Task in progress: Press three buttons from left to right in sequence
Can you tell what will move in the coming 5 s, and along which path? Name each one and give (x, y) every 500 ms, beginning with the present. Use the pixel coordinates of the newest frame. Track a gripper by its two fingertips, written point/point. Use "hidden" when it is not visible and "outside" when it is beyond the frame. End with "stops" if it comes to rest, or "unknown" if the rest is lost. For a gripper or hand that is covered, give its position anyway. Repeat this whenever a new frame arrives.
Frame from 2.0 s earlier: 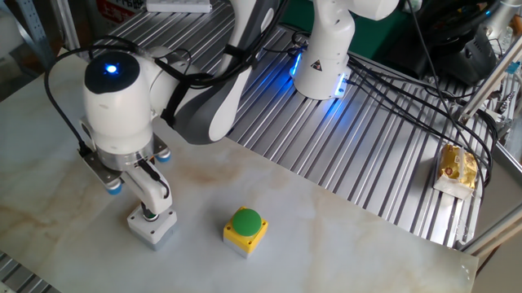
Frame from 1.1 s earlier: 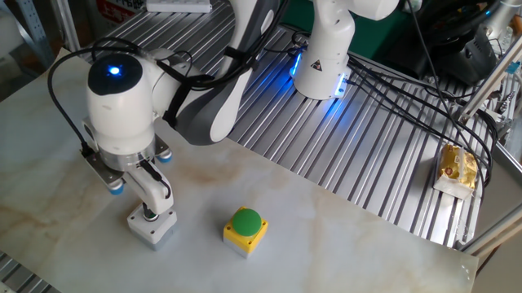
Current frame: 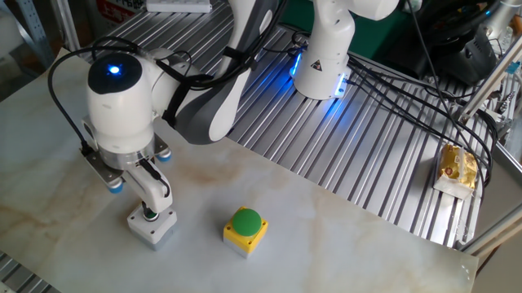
gripper: (124, 185)/(148, 211) (125, 184)/(148, 211) (125, 184)/(148, 211) (125, 186)/(148, 213) (124, 186)/(148, 213) (125, 177)/(149, 204) (127, 170)/(150, 198) (135, 169)/(159, 196) stops

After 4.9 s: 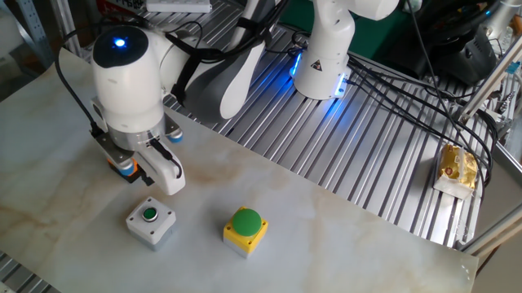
gripper: (135, 169)/(159, 196) (152, 182)/(152, 182) (177, 186)/(177, 186) (173, 183)/(173, 183) (182, 184)/(182, 184) (195, 185)/(195, 185) stops

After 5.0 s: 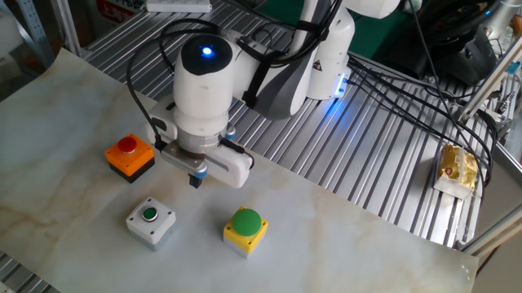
gripper: (195, 185)/(195, 185) (196, 185)/(196, 185) (196, 185)/(196, 185) (197, 185)/(197, 185) (201, 189)/(201, 189) (208, 192)/(208, 192) (225, 196)/(225, 196) (238, 199)/(238, 199) (245, 203)/(245, 203) (248, 212)/(248, 212) (247, 219)/(247, 219)

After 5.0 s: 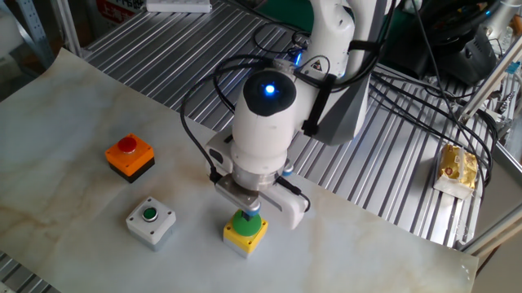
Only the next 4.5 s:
gripper: (247, 218)/(247, 218) (246, 220)/(246, 220) (246, 224)/(246, 224) (246, 224)/(246, 224) (245, 224)/(245, 224) (246, 224)/(246, 224) (245, 229)/(245, 229) (246, 222)/(246, 222) (244, 206)/(244, 206) (236, 189)/(236, 189)

